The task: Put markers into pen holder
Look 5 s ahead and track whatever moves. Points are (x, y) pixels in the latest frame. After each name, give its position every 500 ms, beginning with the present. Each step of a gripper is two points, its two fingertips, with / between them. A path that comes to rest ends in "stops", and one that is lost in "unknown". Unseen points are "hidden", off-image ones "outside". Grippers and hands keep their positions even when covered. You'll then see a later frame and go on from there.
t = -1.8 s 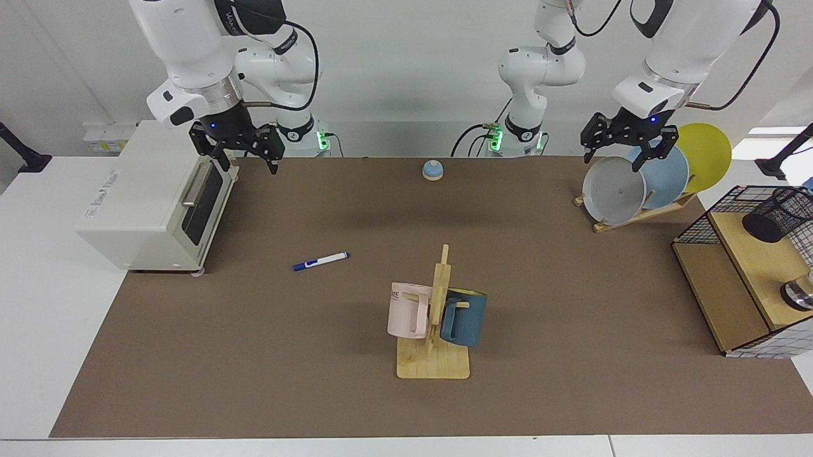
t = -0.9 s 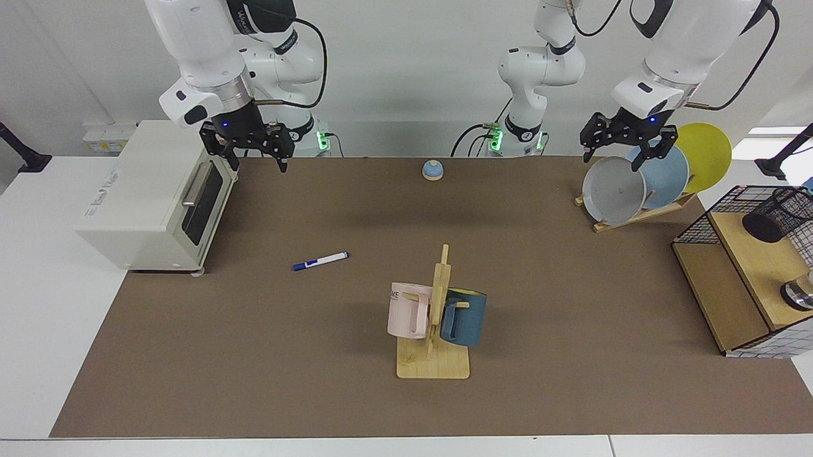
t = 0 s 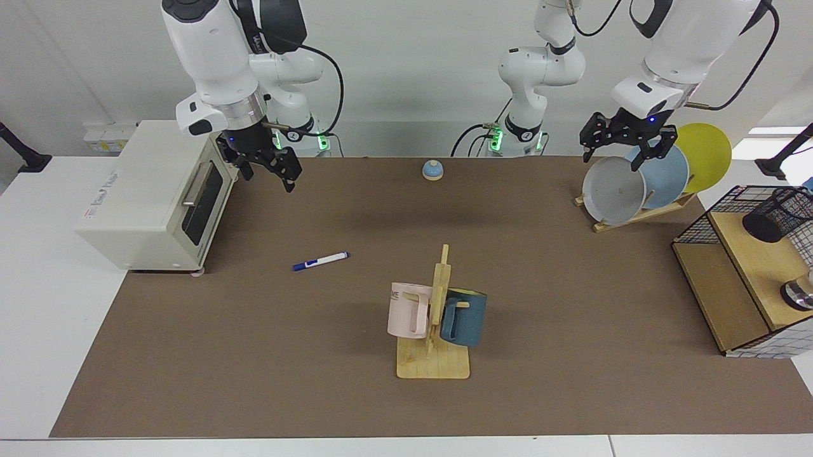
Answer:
blue-capped white marker: (320, 261) (320, 261) (320, 261) (320, 261) (320, 261) (320, 261) (317, 254) (310, 215) (316, 178) (367, 149) (436, 146)
left gripper: (249, 180)/(290, 192) (278, 225)/(297, 233) (298, 254)/(305, 261) (306, 262)/(310, 268) (309, 264)/(311, 270) (309, 264)/(311, 269) (306, 257)/(309, 262) (298, 218)/(302, 224) (304, 181)/(308, 188) (356, 153)/(359, 159) (425, 149)/(428, 155)

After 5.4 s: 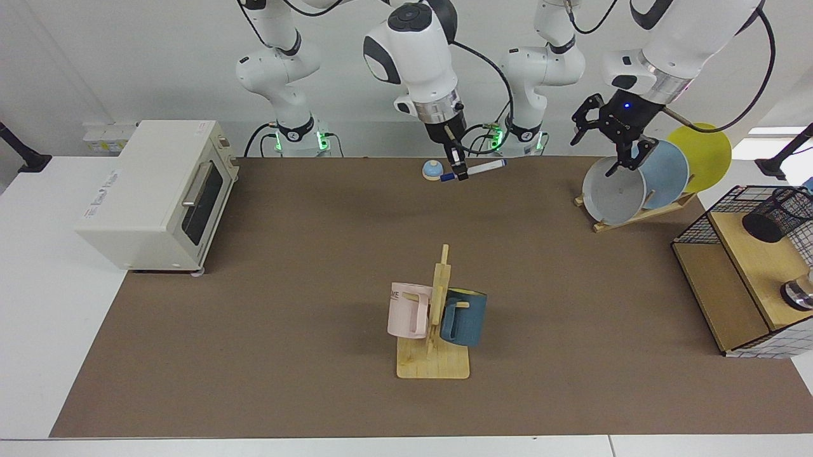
blue-capped white marker: (473, 170) (493, 171) (497, 167) (498, 166) (495, 169) (494, 172) (496, 173) (510, 178) (543, 185) (624, 185) (733, 182)
left gripper: (461, 174)/(464, 180) (480, 175)/(483, 181) (484, 172)/(487, 179) (487, 171)/(490, 177) (483, 175)/(487, 181) (481, 178)/(485, 185) (480, 182)/(485, 189) (413, 190)/(427, 204) (342, 188)/(373, 203) (296, 188)/(337, 196) (258, 189)/(305, 192)
right gripper: (572, 145)/(608, 176) (542, 149)/(570, 180) (512, 149)/(530, 176) (502, 160)/(508, 180) (502, 164)/(504, 176) (503, 166)/(505, 174) (506, 166)/(507, 175) (520, 171)/(522, 179) (552, 177)/(556, 184) (636, 173)/(641, 180) (748, 164)/(755, 169)

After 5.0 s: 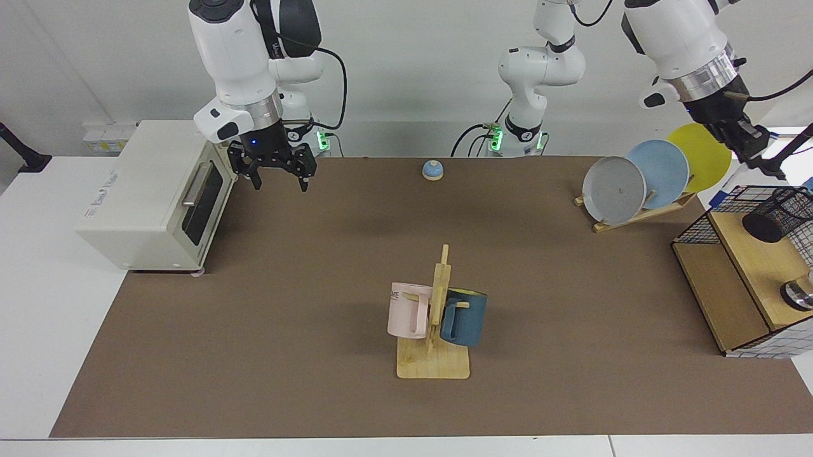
blue-capped white marker: (733, 182) (777, 176) (809, 179) hidden hidden hidden hidden hidden hidden (799, 202) (786, 211)
left gripper: (258, 189)/(305, 192) (250, 188)/(298, 190) (235, 182)/(284, 185) stops
right gripper: (748, 164)/(755, 169) (790, 154)/(798, 159) outside outside outside outside outside outside outside (808, 200)/(811, 205) (800, 205)/(807, 207)

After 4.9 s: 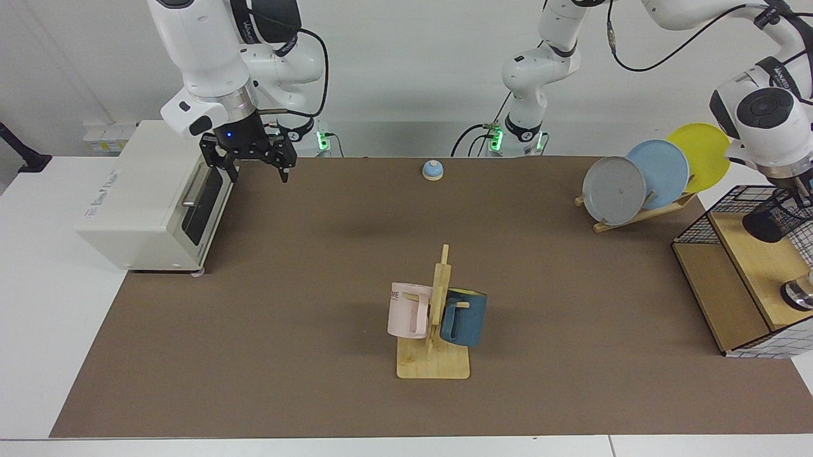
right gripper: (800, 204)/(808, 207) (798, 206)/(805, 208) (794, 206)/(810, 209) outside (783, 155)/(810, 163) (687, 150)/(739, 171) (626, 159)/(678, 173) (592, 165)/(639, 171) (571, 174)/(618, 179) stops

